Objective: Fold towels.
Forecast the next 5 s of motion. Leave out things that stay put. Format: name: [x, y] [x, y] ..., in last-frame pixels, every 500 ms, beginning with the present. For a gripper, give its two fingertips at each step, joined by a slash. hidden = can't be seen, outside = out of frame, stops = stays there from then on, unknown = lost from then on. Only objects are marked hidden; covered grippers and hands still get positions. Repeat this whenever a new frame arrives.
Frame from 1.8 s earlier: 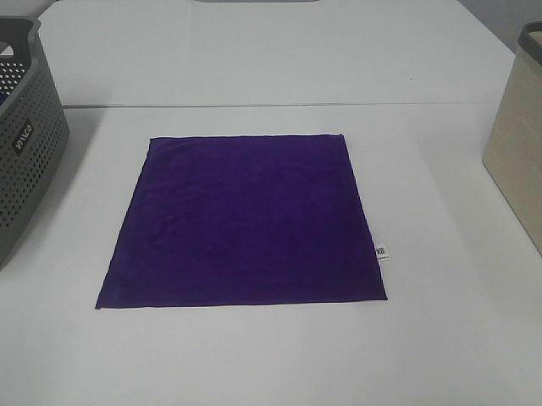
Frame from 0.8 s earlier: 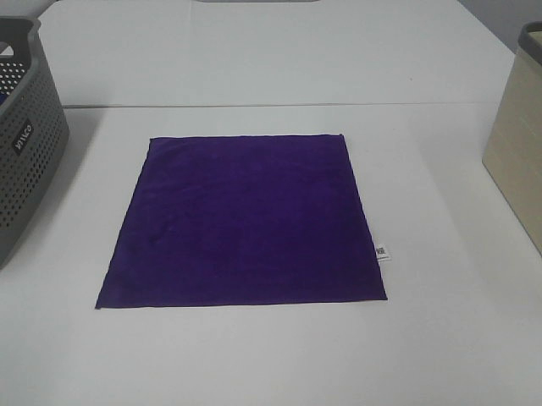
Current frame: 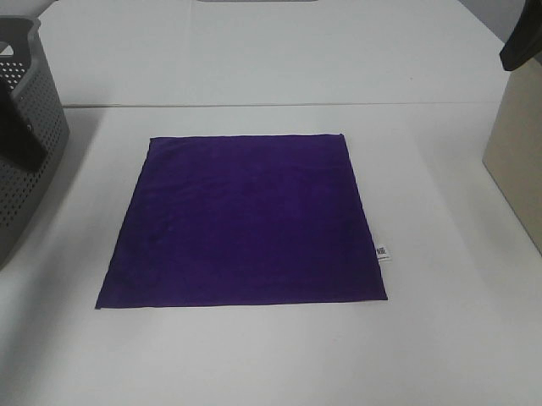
purple towel: [245, 222] [245, 222] [245, 222] [245, 222] [245, 222] [245, 222] [245, 222] [249, 222] [250, 215] [249, 196] [245, 161]
left gripper: [40, 169]/[0, 178] [145, 225]/[74, 230] [145, 240]/[78, 250] [137, 251]/[78, 266] [139, 252]/[80, 266] [138, 257]/[78, 273] [138, 261]/[76, 280] [169, 284]/[142, 296] [172, 282]/[162, 290] [165, 254]/[160, 261] [186, 147]/[181, 154]
right gripper: [504, 68]/[540, 89] [451, 130]/[494, 153] [433, 183]/[478, 205] [417, 233]/[464, 253] [386, 252]/[431, 271] [376, 249]/[419, 270] [365, 245]/[407, 268] [350, 266]/[375, 276] [349, 264]/[361, 269] [349, 227]/[355, 233] [330, 124]/[336, 130]

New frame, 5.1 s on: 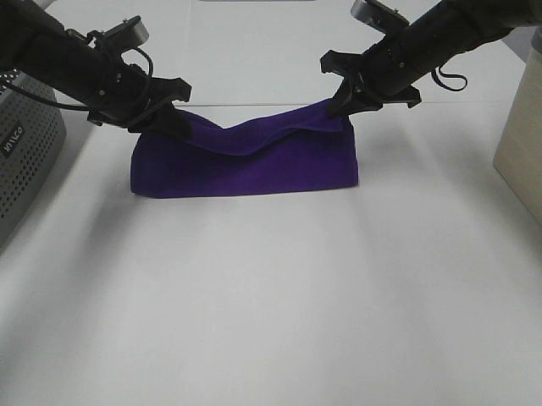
purple towel: [245, 157] [246, 155] [246, 159] [247, 161] [248, 161] [248, 161] [253, 161] [262, 161] [266, 157] [295, 145] [310, 151]
left gripper: [190, 132]/[185, 139] [203, 120]/[198, 126] [202, 133]/[196, 140] [200, 147]/[172, 150] [160, 165]/[114, 163] [141, 165]/[100, 176] [172, 157]/[136, 171] [214, 152]/[187, 160] [207, 153]/[202, 159] [272, 105]/[268, 112] [325, 125]/[319, 133]
right gripper: [328, 111]/[333, 117] [325, 124]/[331, 129] [327, 132]/[333, 137] [322, 139]/[353, 143] [326, 112]/[372, 119] [332, 89]/[381, 102] [333, 86]/[383, 100] [333, 88]/[383, 101] [336, 76]/[387, 89] [357, 15]/[412, 29] [362, 3]/[418, 18]

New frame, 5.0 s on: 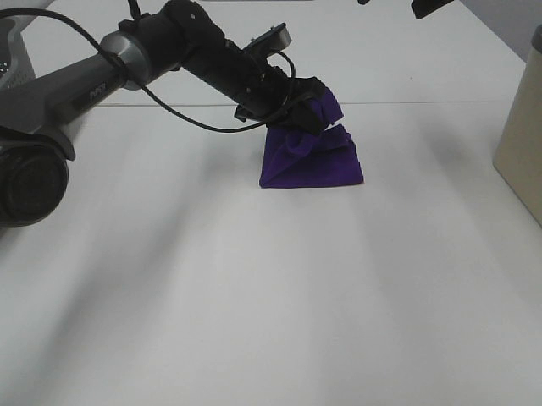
purple towel: [310, 151] [317, 157] stops
left gripper: [325, 125]/[319, 133] [369, 110]/[344, 126] [319, 83]/[291, 98] outside outside outside outside outside outside outside outside
right gripper: [362, 3]/[418, 18] [362, 3]/[418, 19] [376, 3]/[435, 13] outside outside [285, 70]/[332, 79] [275, 111]/[316, 116] [304, 121]/[341, 129] [338, 89]/[376, 100] [352, 20]/[398, 30] outside

